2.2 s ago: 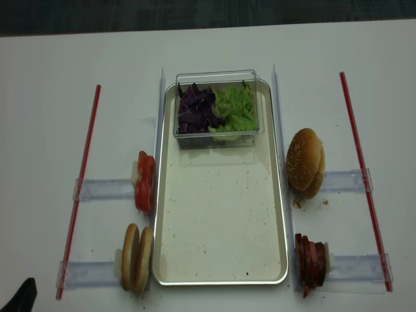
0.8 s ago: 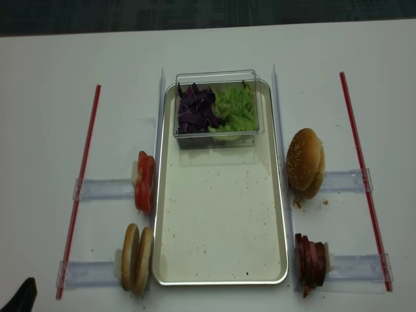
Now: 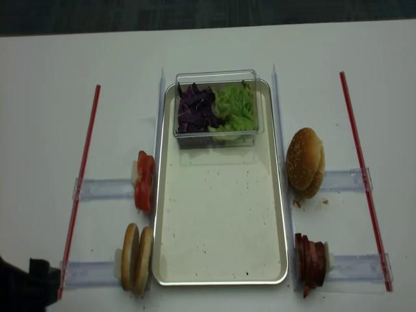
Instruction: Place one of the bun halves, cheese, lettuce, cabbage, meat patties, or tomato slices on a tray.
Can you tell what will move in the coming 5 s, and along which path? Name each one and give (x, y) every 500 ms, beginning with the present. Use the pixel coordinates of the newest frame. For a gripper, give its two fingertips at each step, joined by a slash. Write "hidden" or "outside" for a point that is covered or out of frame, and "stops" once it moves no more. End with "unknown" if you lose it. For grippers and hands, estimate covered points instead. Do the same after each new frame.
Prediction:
black robot gripper: (0, 264)/(40, 264) (0, 242)/(57, 244) (4, 237)/(63, 240) (28, 239)/(85, 241) (63, 239)/(119, 241) (86, 254)/(142, 256) (109, 257)/(166, 259) (124, 247)/(181, 249) (126, 247)/(182, 249) (128, 247)/(183, 249) (130, 250)/(184, 253)

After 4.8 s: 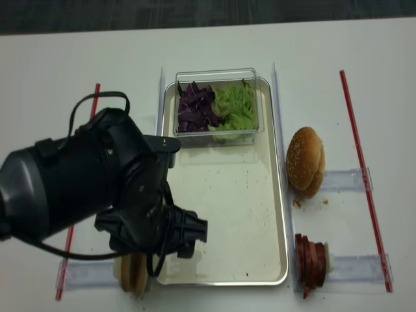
pale-faced bun half: (144, 261) (144, 261) (144, 261) (144, 261) (144, 261) (142, 261) (140, 261) (141, 254) (143, 232) (148, 207) (145, 193)
golden-brown bun half: (130, 257) (129, 258) (127, 258) (127, 258) (127, 258) (128, 258) (128, 258) (129, 259) (134, 260) (141, 263) (144, 264)
black robot gripper: (130, 250)/(185, 252) (130, 251)/(183, 254) (129, 253)/(181, 256) (132, 255)/(170, 256) (134, 256)/(155, 257) (135, 257)/(149, 257) (135, 258)/(146, 258) (135, 250)/(146, 251) (137, 227)/(148, 228) (141, 200)/(152, 201) (138, 184)/(149, 185)

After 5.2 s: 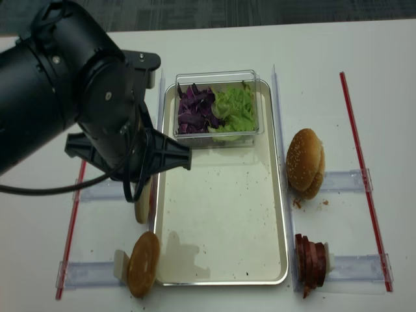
pale-faced bun half: (143, 191) (142, 184) (158, 161) (187, 168) (203, 172) (219, 175) (222, 183) (222, 191) (214, 197) (213, 203) (213, 203)
black robot gripper: (135, 181)/(147, 183) (133, 177)/(145, 178) (150, 153)/(161, 155) (178, 161)/(188, 163) (193, 165)/(203, 166) (208, 168)/(218, 170) (211, 174)/(222, 177) (211, 181)/(222, 185) (197, 186)/(225, 187) (186, 189)/(227, 191) (186, 182)/(229, 185)

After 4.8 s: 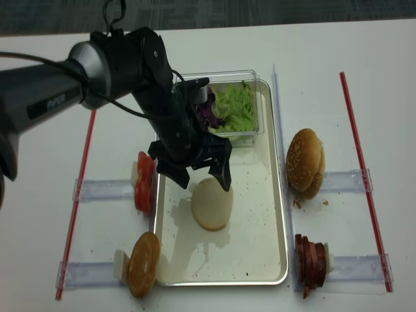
black robot gripper: (185, 189)/(228, 191) (186, 176)/(229, 178) (166, 160)/(210, 169) (145, 144)/(191, 160) (113, 131)/(161, 147) (69, 123)/(119, 131) (33, 124)/(84, 126) (21, 175)/(67, 176) (9, 226)/(49, 227) (0, 267)/(37, 268) (0, 272)/(41, 271)

